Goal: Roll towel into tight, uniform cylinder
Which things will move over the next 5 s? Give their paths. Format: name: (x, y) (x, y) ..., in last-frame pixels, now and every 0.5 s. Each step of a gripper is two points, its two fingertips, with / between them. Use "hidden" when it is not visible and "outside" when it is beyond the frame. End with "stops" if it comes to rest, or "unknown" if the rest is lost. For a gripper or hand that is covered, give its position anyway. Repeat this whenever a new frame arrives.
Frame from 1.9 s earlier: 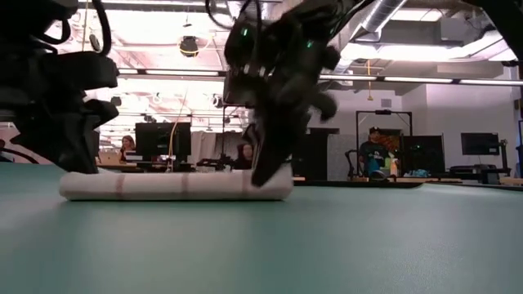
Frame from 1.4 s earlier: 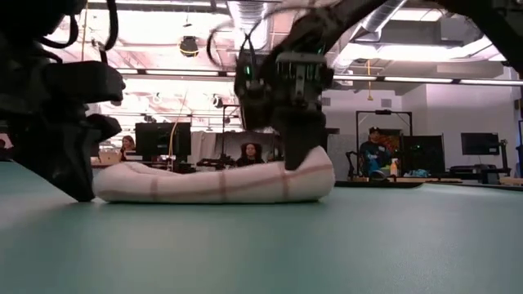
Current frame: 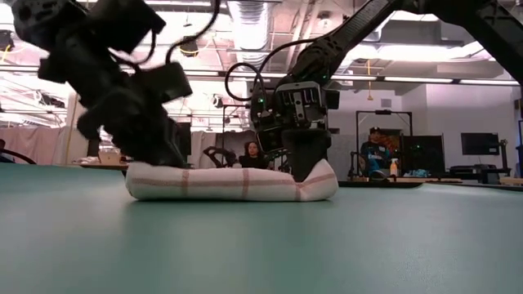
robot's left gripper: (196, 171)/(196, 171) (165, 217)/(165, 217) (160, 217)/(160, 217) (136, 193)/(136, 193) (168, 98)/(168, 98) (173, 109)/(173, 109) (189, 145)/(189, 145) (165, 190)/(165, 190) (147, 206)/(147, 206) stops
robot's right gripper: (298, 183)/(298, 184) (293, 161)/(294, 163) (321, 185)/(322, 187) (317, 198)/(318, 199) (313, 199)/(314, 200) (309, 199)/(310, 201) (305, 200)/(305, 202) (305, 200)/(305, 202) (293, 170)/(295, 176) (316, 19)/(309, 26) (358, 100)/(326, 101)

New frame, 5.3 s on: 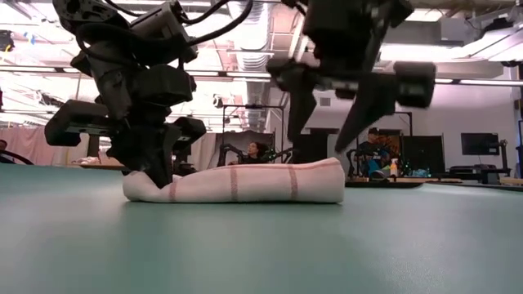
white towel with red stripes: (237, 184) (235, 184) (235, 184) (234, 186) (236, 186) (237, 186) (260, 185) (268, 185) stops
robot's left gripper: (156, 206)/(156, 206) (154, 206)/(154, 206) (155, 206)/(155, 206) (155, 206)/(155, 206) (154, 206)/(154, 206) (160, 203)/(160, 203) (175, 182)/(175, 182) (224, 125)/(224, 125) (204, 161)/(204, 161) (213, 136)/(213, 136) (189, 157)/(189, 157)
robot's right gripper: (335, 148)/(288, 136) (335, 179)/(297, 168) (327, 169)/(291, 160) (337, 203)/(302, 189) (347, 230)/(322, 213) (335, 222)/(333, 219) (392, 232)/(388, 234) (413, 222)/(408, 226) stops

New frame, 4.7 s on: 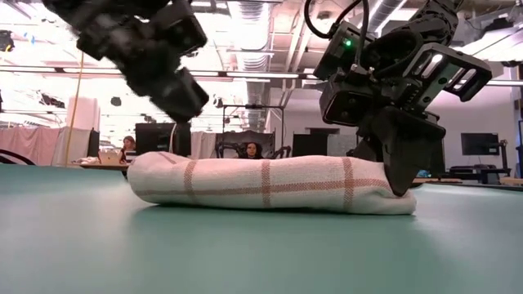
white towel with red stripes: (270, 185) (272, 185) (277, 186) (282, 186) (288, 187) (288, 187) (288, 187) (289, 183) (291, 178) (285, 175) (284, 175)
robot's left gripper: (205, 103)/(205, 103) (192, 175)/(192, 175) (180, 214)/(180, 214) (231, 124)/(231, 124) (261, 154)/(261, 154) (240, 208)/(240, 208) (221, 219)/(221, 219) (212, 223)/(212, 223) (209, 223)/(209, 223) (211, 214)/(211, 214) (203, 154)/(203, 154)
robot's right gripper: (414, 224)/(409, 228) (414, 224)/(408, 228) (429, 214)/(425, 219) (432, 218)/(426, 223) (436, 221)/(430, 225) (415, 211)/(410, 215) (428, 219)/(424, 223) (403, 195)/(402, 198) (399, 184)/(399, 188) (392, 191)/(392, 194) (387, 203)/(387, 206)

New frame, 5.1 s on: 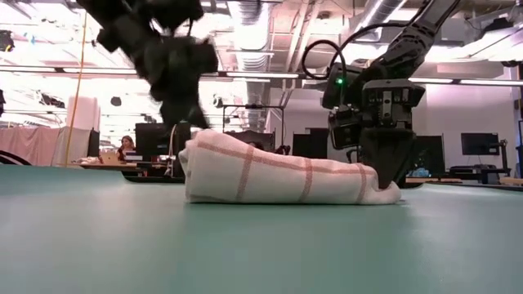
white towel with red stripes: (284, 176) (282, 176) (278, 176) (278, 176) (278, 178) (278, 180) (278, 182) (273, 181) (267, 180) (278, 180) (289, 180)
robot's left gripper: (214, 131)/(214, 131) (232, 90)/(232, 90) (232, 110)/(232, 110) (218, 140)/(218, 140) (227, 153)/(227, 153) (199, 187)/(199, 187) (224, 145)/(224, 145) (203, 171)/(203, 171) (193, 173)/(193, 173) (187, 174)/(187, 174) (214, 113)/(214, 113)
robot's right gripper: (386, 205)/(386, 208) (385, 205)/(385, 208) (378, 204)/(377, 207) (377, 204)/(377, 207) (376, 204)/(376, 207) (376, 203)/(375, 206) (377, 203)/(377, 206) (376, 198)/(376, 202) (352, 179)/(353, 183) (358, 171)/(361, 176) (369, 182)/(373, 186)

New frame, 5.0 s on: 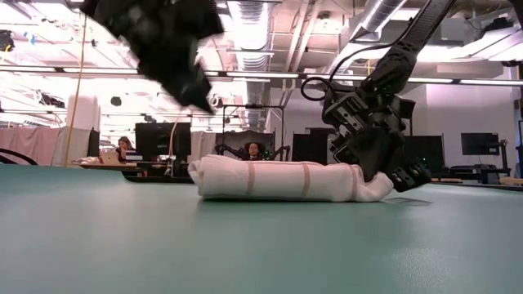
white towel with red stripes: (289, 180) (290, 180) (291, 181) (291, 181) (294, 183) (296, 183) (297, 182) (301, 180) (301, 181) (298, 187) (298, 186)
robot's left gripper: (214, 113)/(214, 113) (239, 154)/(239, 154) (239, 162)/(239, 162) (247, 137)/(247, 137) (246, 172)/(246, 172) (237, 196)/(237, 196) (231, 201)/(231, 201) (231, 201)/(231, 201) (231, 201)/(231, 201) (229, 202)/(229, 202) (227, 202)/(227, 202)
robot's right gripper: (369, 182)/(373, 186) (368, 183)/(371, 186) (367, 183)/(371, 187) (368, 184)/(371, 187) (368, 184)/(372, 188) (371, 195)/(380, 205) (377, 181)/(381, 187) (369, 129)/(364, 134) (351, 139)/(346, 140) (373, 212)/(368, 208) (354, 141)/(349, 142)

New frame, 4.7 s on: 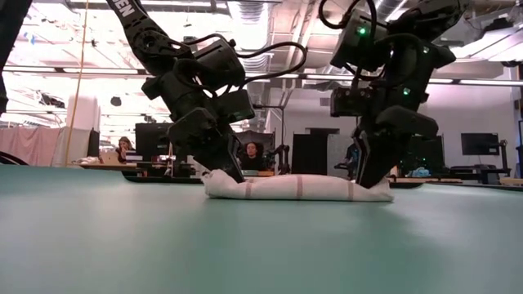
white towel with red stripes: (298, 187) (298, 185) (297, 185) (295, 185) (294, 183) (303, 182) (310, 179) (312, 176) (312, 176) (315, 177) (319, 177)
robot's left gripper: (227, 202)/(227, 202) (228, 202)/(228, 202) (228, 202)/(228, 202) (229, 201)/(229, 201) (223, 197)/(223, 197) (212, 191)/(212, 191) (192, 137)/(192, 137) (228, 106)/(228, 106) (224, 133)/(224, 133) (249, 152)/(249, 152) (257, 156)/(257, 156)
robot's right gripper: (372, 204)/(368, 202) (369, 128)/(353, 127) (387, 198)/(356, 185) (374, 214)/(363, 205) (383, 206)/(380, 206) (382, 181)/(382, 184) (405, 203)/(405, 207) (395, 197)/(396, 201) (390, 196)/(391, 200) stops

